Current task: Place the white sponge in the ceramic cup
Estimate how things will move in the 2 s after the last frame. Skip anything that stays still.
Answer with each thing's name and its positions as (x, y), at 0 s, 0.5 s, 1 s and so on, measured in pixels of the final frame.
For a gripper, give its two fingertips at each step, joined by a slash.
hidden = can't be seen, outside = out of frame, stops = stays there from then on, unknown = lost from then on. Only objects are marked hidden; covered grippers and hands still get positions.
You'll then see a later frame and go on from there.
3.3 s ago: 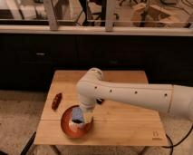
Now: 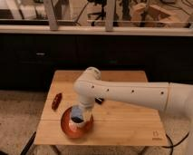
robot's right gripper: (85, 119)/(82, 111) (86, 122)/(81, 108) (86, 122)/(81, 108) (87, 125)/(80, 105) (87, 125)/(79, 104)

